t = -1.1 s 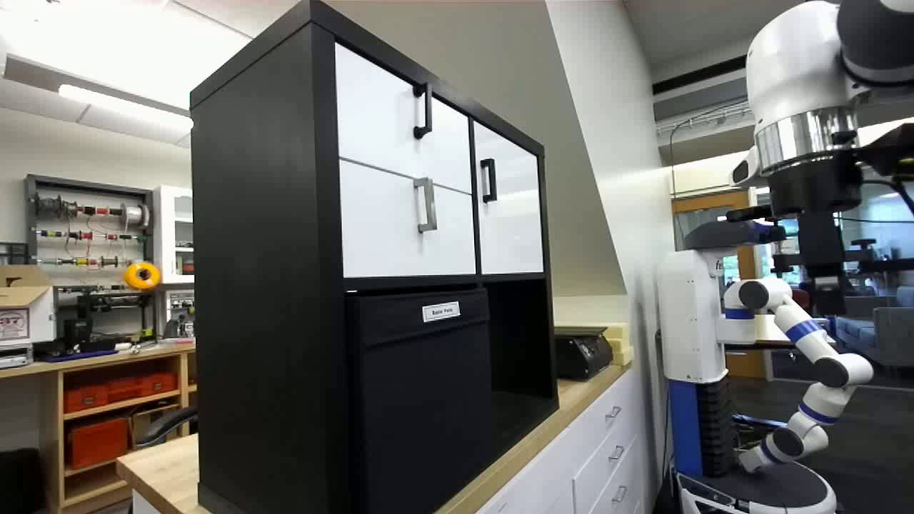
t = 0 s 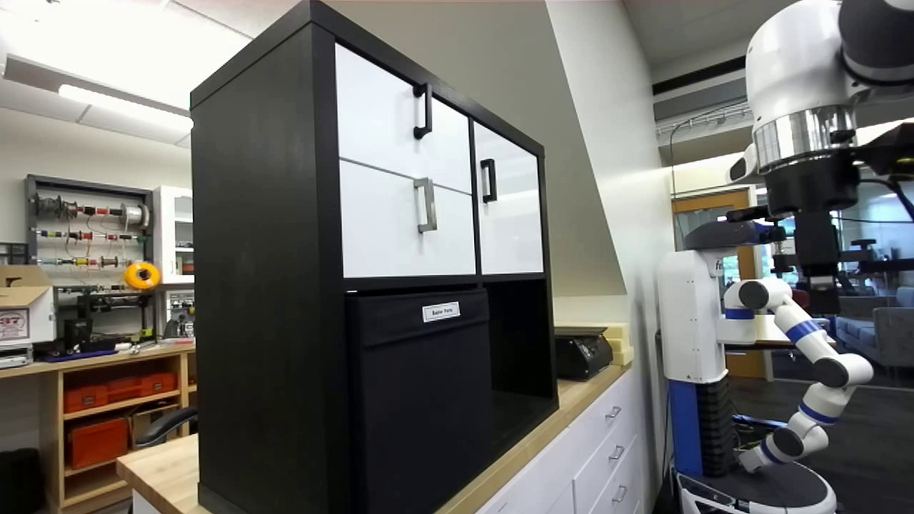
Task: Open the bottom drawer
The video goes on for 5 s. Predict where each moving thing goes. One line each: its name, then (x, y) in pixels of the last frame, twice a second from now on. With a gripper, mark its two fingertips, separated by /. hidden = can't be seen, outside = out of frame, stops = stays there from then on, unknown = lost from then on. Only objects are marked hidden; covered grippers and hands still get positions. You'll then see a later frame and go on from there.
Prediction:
gripper: (825, 309)/(826, 314) (774, 293)/(771, 298) (695, 267)/(685, 270) (608, 242)/(590, 242) (540, 237)/(516, 235) (509, 232)/(482, 229) (508, 231)/(482, 229) (504, 229)/(478, 227) (490, 221)/(463, 218) (468, 216)/(440, 215) (446, 218)/(424, 217)

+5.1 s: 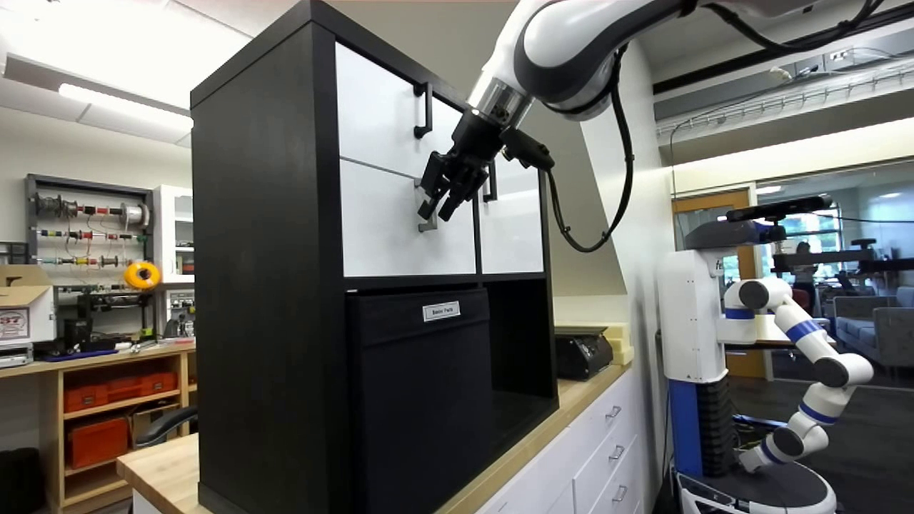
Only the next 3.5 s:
white drawer with silver handle: (410, 223) (410, 223) (410, 223) (417, 221) (425, 220) (443, 217) (461, 214) (477, 211)
gripper: (443, 219)/(424, 218) (434, 217)/(430, 216) (435, 217)/(430, 216) (440, 216)/(436, 215) (459, 211)/(454, 211) (487, 206)/(483, 205) (515, 202)/(511, 201) (541, 198)/(537, 197)

